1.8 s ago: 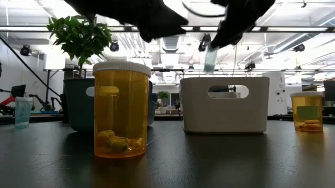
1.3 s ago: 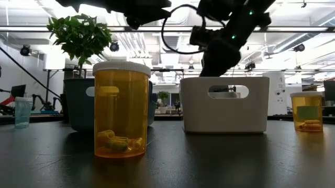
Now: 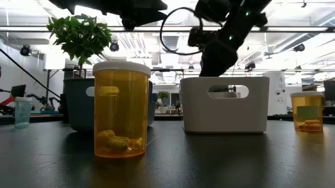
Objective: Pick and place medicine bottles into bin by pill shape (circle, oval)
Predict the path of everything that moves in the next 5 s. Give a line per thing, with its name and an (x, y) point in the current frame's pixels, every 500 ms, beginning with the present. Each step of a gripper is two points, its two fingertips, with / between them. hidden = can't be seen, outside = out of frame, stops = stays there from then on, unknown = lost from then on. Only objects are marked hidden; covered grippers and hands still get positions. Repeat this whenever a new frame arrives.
light blue pill bottle: hidden hidden hidden hidden hidden hidden hidden hidden hidden (184, 27) (200, 52)
left gripper: (167, 17)/(167, 7) (164, 23)/(167, 13) (133, 64)/(146, 59) (120, 79)/(135, 75) (107, 93)/(124, 92) (101, 104)/(117, 103) (106, 107)/(115, 105) (114, 94)/(123, 92) (151, 59)/(158, 55) (177, 23)/(184, 16) (194, 47)/(203, 42)
right gripper: (200, 87)/(208, 88) (219, 54)/(222, 56) (234, 36)/(237, 39) (235, 36)/(237, 39) (236, 36)/(238, 39) (236, 37)/(238, 40) (236, 37)/(238, 40) (236, 38)/(238, 42) (234, 42)/(237, 45) (231, 42)/(234, 45) (235, 38)/(238, 41)

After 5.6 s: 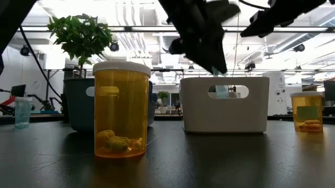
left gripper: (215, 75)/(226, 73) (193, 96)/(204, 95) (187, 100)/(200, 99) (188, 92)/(201, 91) (190, 83)/(201, 82) (191, 74)/(202, 72) outside (51, 19)/(54, 16) outside outside outside

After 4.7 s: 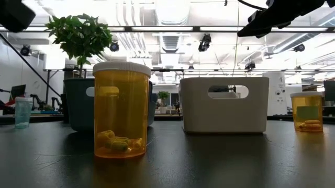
left gripper: outside outside outside (30, 9)/(50, 1) (99, 40)/(122, 32) (99, 85)/(119, 83) (100, 95)/(118, 94) (100, 97)/(118, 96) (99, 86)/(119, 86) (110, 49)/(132, 53) (163, 26)/(168, 24)
right gripper: (237, 33)/(239, 37) (237, 33)/(239, 37) (237, 33)/(239, 37) (237, 32)/(239, 36) (237, 32)/(239, 36) (237, 32)/(239, 36) (237, 32)/(239, 36) (237, 33)/(239, 36) (237, 34)/(239, 37) (241, 34)/(244, 38) (256, 28)/(261, 31)

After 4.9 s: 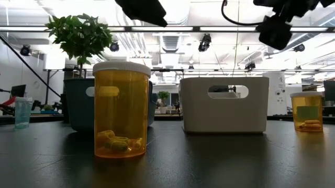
pink pill bottle: hidden hidden hidden hidden hidden hidden hidden hidden hidden (248, 44) (224, 77)
left gripper: (162, 26)/(167, 24) (166, 25)/(170, 23) (169, 22)/(173, 19) (169, 22)/(173, 20) (167, 25)/(171, 22) (165, 29)/(170, 25) (165, 28)/(170, 24) (160, 29)/(166, 24) (151, 24)/(155, 19) (144, 18)/(147, 15) (144, 17)/(147, 14)
right gripper: (256, 28)/(261, 31) outside outside outside outside outside outside outside outside (246, 30)/(260, 31) (222, 67)/(232, 65)

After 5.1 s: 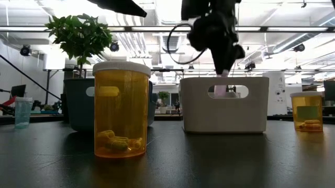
pink pill bottle: (221, 85) (220, 99) (220, 103) hidden hidden hidden hidden hidden hidden hidden hidden
left gripper: (144, 17)/(147, 14) (144, 17)/(147, 14) (144, 17)/(147, 14) (144, 18)/(147, 15) (143, 19)/(146, 16) (143, 20)/(146, 17) (142, 21)/(146, 18) (127, 40)/(131, 30) (23, 70)/(27, 72) (8, 87)/(12, 88) (29, 95)/(22, 97)
right gripper: (219, 74)/(228, 73) (219, 91)/(226, 88) (218, 94)/(227, 92) (217, 88)/(226, 85) (218, 76)/(224, 75) (218, 65)/(221, 64) (223, 34)/(226, 36) (216, 27)/(219, 30) (218, 26)/(220, 29) (220, 30)/(223, 34) (220, 34)/(224, 38)

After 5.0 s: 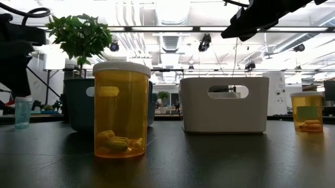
light blue pill bottle: (23, 112) (23, 112) (23, 112) (22, 112) (23, 107) (53, 86) (115, 50) (169, 27) (195, 58) (210, 76) hidden
left gripper: (29, 95)/(22, 97) (36, 99)/(16, 96) (24, 101)/(28, 104) (21, 100)/(24, 104) (19, 95)/(23, 98) (46, 74)/(50, 76) (107, 40)/(111, 39) (162, 18)/(165, 15) (189, 46)/(190, 47) (204, 70)/(202, 73) (197, 87)/(195, 90)
right gripper: (220, 34)/(224, 38) (220, 34)/(224, 38) (221, 36)/(224, 40) (221, 36)/(224, 40) (221, 36)/(224, 40) (225, 35)/(228, 39) (236, 33)/(239, 36) (245, 30)/(248, 34) (248, 27)/(251, 30) (250, 26)/(253, 29) (251, 29)/(254, 32)

